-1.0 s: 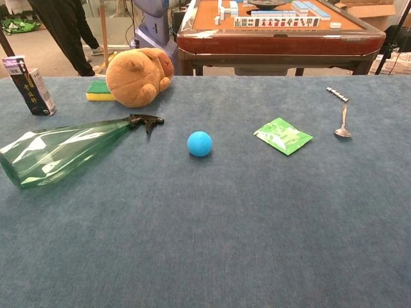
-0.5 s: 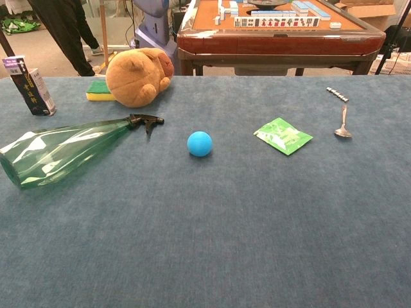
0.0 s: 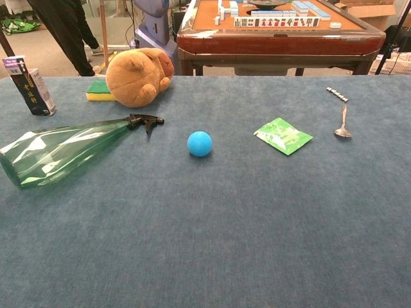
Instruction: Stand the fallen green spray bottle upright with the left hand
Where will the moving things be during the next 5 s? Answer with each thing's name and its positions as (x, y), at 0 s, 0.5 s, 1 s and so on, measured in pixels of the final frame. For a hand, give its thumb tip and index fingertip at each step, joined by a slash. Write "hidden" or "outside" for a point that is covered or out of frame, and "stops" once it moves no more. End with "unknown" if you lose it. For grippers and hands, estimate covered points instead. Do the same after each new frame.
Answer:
green spray bottle: (72, 149) (72, 149) (72, 149) (74, 150) (81, 154) (88, 157) (86, 155) (85, 154) (81, 149) stops
left white robot hand: outside (32, 73)/(47, 78) (80, 81)/(86, 92) (106, 93)/(94, 110) (127, 107)/(107, 124) (137, 118)/(121, 125) (111, 155)/(129, 108) (69, 172)/(115, 118) (65, 170)/(107, 117) (82, 165)/(116, 120) (99, 163)/(123, 132)

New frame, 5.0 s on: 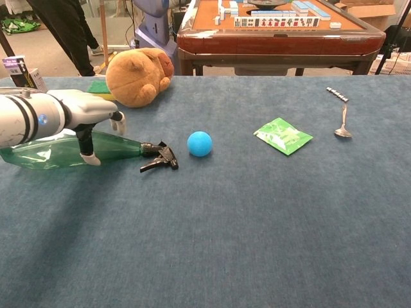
green spray bottle: (80, 148) (84, 147) (91, 140) (93, 102) (82, 80) (78, 89) (66, 94) (60, 96) stops
left white robot hand: (100, 164)/(123, 133) (106, 164)/(123, 138) (113, 152)/(127, 125) (115, 101)/(118, 64) (94, 62)/(80, 32) (87, 79)/(72, 48) (68, 83)/(50, 58) (51, 71)/(37, 55) (31, 70)/(28, 53) outside outside

